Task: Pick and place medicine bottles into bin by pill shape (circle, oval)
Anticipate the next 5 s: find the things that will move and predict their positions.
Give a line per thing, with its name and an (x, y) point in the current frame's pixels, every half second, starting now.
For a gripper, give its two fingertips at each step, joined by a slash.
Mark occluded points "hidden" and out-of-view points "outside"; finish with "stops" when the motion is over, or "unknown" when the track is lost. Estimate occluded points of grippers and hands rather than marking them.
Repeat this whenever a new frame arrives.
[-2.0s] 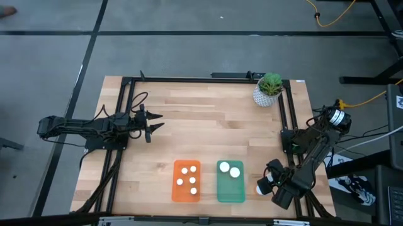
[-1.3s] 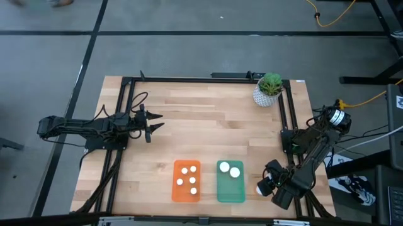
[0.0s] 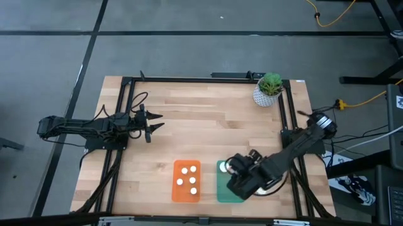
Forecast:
white-capped medicine bottle: (231, 168) (223, 177) (222, 181) stops
robot's right gripper: (233, 174)/(239, 166) (223, 186)/(230, 178) (220, 186)/(227, 179) (218, 185)/(227, 177) (234, 184)/(246, 178) (250, 189)/(263, 186) (255, 189)/(267, 186) (256, 190)/(267, 187) (255, 192)/(265, 189) (256, 190)/(265, 186) (243, 183)/(251, 178)

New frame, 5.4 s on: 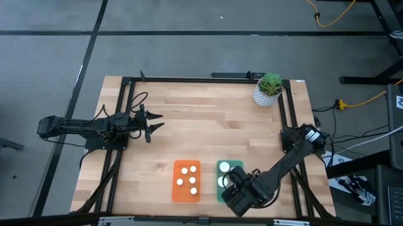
robot's right gripper: (234, 188)/(242, 182) (230, 194)/(238, 188) (229, 195)/(237, 189) (228, 193)/(238, 187) (225, 182)/(235, 172) (219, 163)/(225, 150) (237, 162)/(238, 148) (247, 147)/(246, 133) (256, 130)/(257, 118) (253, 130)/(254, 119) (254, 127)/(255, 116)

